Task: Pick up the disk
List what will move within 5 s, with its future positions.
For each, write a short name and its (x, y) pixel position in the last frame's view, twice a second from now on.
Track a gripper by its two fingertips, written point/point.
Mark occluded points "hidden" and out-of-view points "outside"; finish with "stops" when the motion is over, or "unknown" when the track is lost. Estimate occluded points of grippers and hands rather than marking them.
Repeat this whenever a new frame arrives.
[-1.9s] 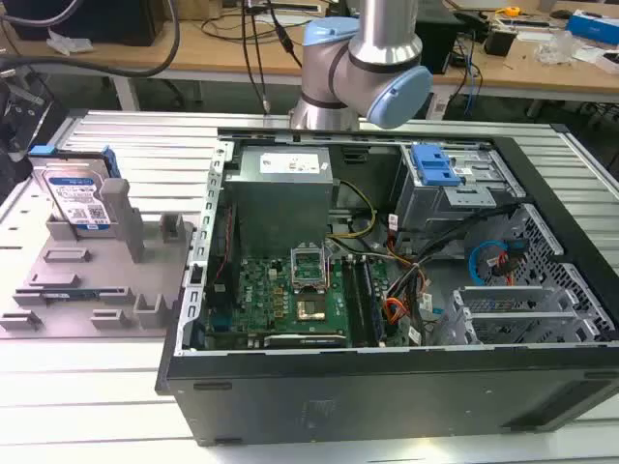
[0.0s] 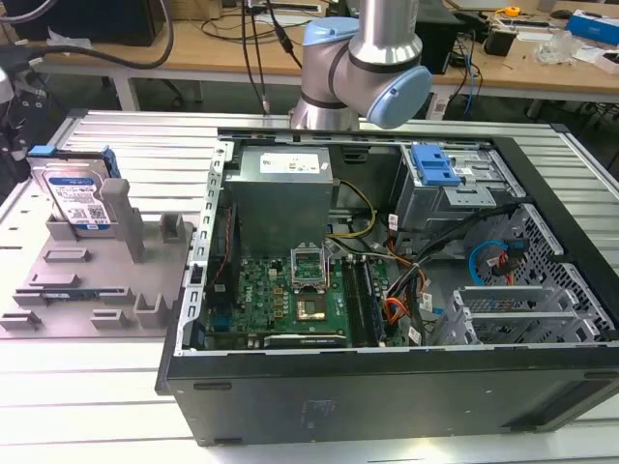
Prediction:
black two-finger gripper: (2, 191)/(25, 176) (2, 187)/(39, 173) (1, 186)/(45, 171) (0, 188)/(45, 171) (0, 190)/(44, 171) (0, 192)/(43, 170) (1, 195)/(42, 170) (2, 198)/(42, 170) (7, 199)/(41, 171) (12, 199)/(41, 171) (12, 199)/(41, 171)

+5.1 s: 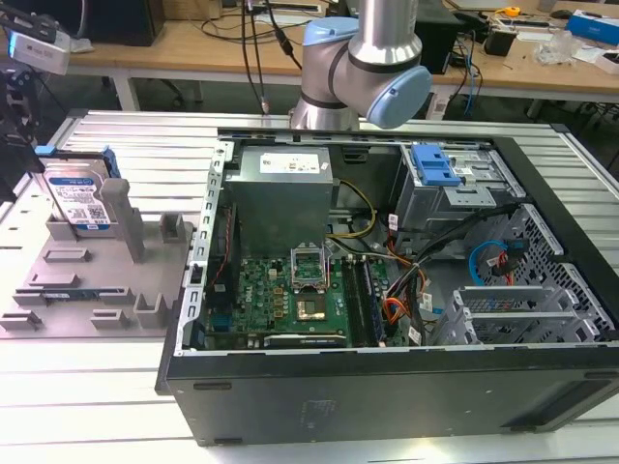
black two-finger gripper: (13, 199)/(41, 171) (19, 189)/(44, 162) (24, 180)/(48, 154) (29, 173)/(52, 148) (34, 166)/(56, 142) (39, 159)/(60, 136) (45, 152)/(64, 130) (40, 155)/(59, 134) (36, 157)/(55, 138) (36, 160)/(54, 141) (37, 164)/(55, 144)

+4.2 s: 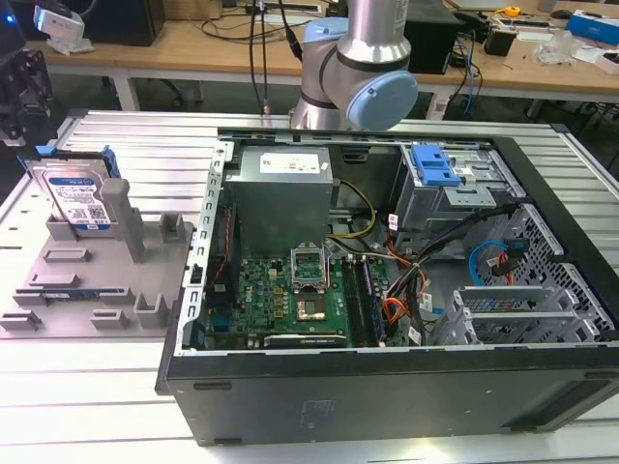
black two-finger gripper: (35, 159)/(53, 139) (36, 162)/(54, 142) (38, 165)/(55, 145) (40, 168)/(56, 148) (41, 171)/(57, 151) (43, 174)/(57, 154) (45, 176)/(57, 157) (47, 178)/(57, 160) (49, 180)/(57, 163) stops

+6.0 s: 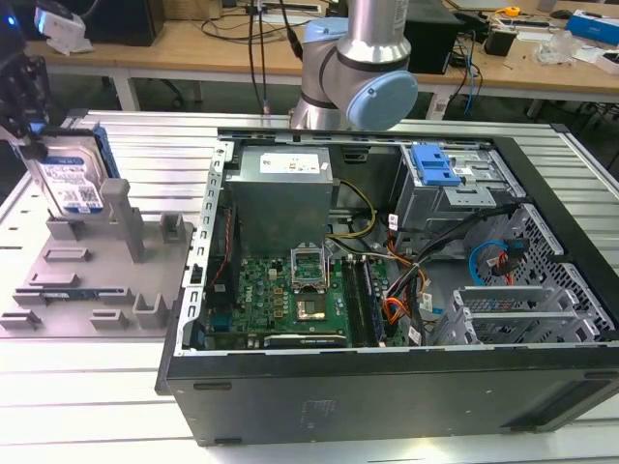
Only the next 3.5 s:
hard disk in blue caddy: (69, 173) (62, 155) (56, 137) (50, 120) (40, 95) (30, 73) (25, 62) (23, 60)
black two-finger gripper: (39, 158)/(45, 143) (28, 137)/(34, 122) (17, 116)/(24, 101) (6, 95)/(14, 81) (0, 66)/(0, 51) (0, 38)/(0, 24) (0, 26)/(0, 12) (0, 23)/(0, 10)

